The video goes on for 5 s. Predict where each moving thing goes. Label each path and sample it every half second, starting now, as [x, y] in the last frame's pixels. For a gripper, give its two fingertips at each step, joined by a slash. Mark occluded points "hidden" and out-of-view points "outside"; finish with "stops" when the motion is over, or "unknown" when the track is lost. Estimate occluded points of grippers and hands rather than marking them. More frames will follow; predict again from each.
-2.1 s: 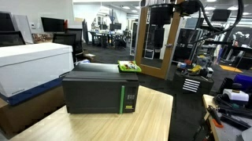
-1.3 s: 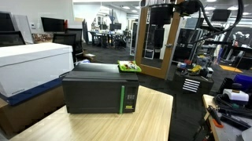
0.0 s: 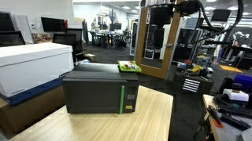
gripper: [156, 52]/[156, 58] [155, 56]/[156, 64] [153, 62]/[158, 72] [152, 70]/[165, 80] [146, 77]/[166, 87] [136, 80]/[159, 87] [130, 81]/[154, 85] [129, 80]/[152, 85] [120, 83]/[142, 86] [116, 90]/[136, 94] [117, 93]/[135, 97]

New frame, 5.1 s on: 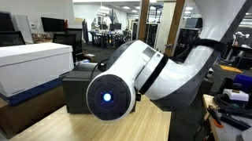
gripper: [115, 93]/[132, 96] [114, 89]/[130, 92] [122, 82]/[136, 83] [124, 84]/[138, 82] [124, 84]/[139, 80] [124, 90]/[139, 85] [121, 94]/[137, 90] [115, 94]/[131, 93] [112, 92]/[127, 91] [116, 91]/[127, 90] [120, 92]/[123, 92]

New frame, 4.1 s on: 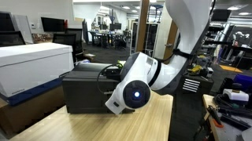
black microwave door with green handle: [96, 96] [96, 96] [96, 96] [96, 96] [96, 100] [96, 106] [96, 107] [96, 107] [96, 107] [96, 107] [94, 110]
gripper: [112, 91]/[127, 90] [117, 91]/[127, 90] [120, 92]/[123, 92] [121, 92]/[124, 92] [122, 96]/[125, 96] [122, 110]/[127, 109] [125, 114]/[140, 111] [125, 107]/[145, 100] [121, 81]/[140, 76] [123, 81]/[131, 80] [129, 94]/[129, 94]

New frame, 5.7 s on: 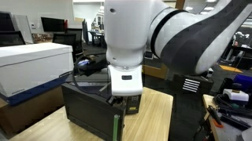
black microwave door with green handle: [93, 112] [93, 112] [93, 112] [92, 113] [88, 115] [82, 117] hidden [80, 118] [83, 117] [80, 118] [71, 119]
gripper: [121, 104]/[122, 104] [119, 104]/[119, 103] [114, 82]/[114, 82] [120, 90]/[120, 90] [120, 111]/[120, 110] [98, 134]/[98, 134] outside [102, 106]/[102, 106] [107, 94]/[107, 94] [102, 102]/[103, 102] [86, 122]/[86, 122]

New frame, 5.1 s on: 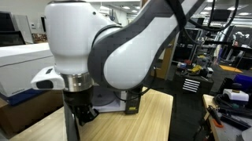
black microwave door with green handle: [70, 119] [63, 119] [61, 119] stops
gripper: [83, 123]/[83, 123] [65, 139]/[65, 139] [90, 107]/[98, 110] [105, 63]/[121, 65] [111, 52]/[126, 55] [109, 48]/[122, 52] [111, 50]/[122, 55] [113, 55]/[125, 61] [117, 57]/[127, 62] [119, 62]/[130, 66] [119, 64]/[129, 68]

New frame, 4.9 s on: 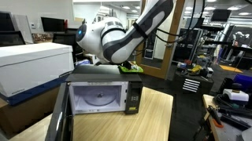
green snack bag: [130, 67] [130, 67] [130, 67] [130, 67] [131, 67] [132, 67] [132, 67] [132, 68] [133, 69] [136, 72] [136, 73]
gripper: [119, 64]/[130, 68] [119, 66]/[130, 69] [119, 66]/[129, 70] [117, 65]/[127, 69] [119, 65]/[128, 69] [121, 67]/[130, 70] [122, 68]/[127, 70] [123, 70]/[123, 71] [124, 72]/[125, 72] [127, 74]/[127, 74] [126, 75]/[127, 74]

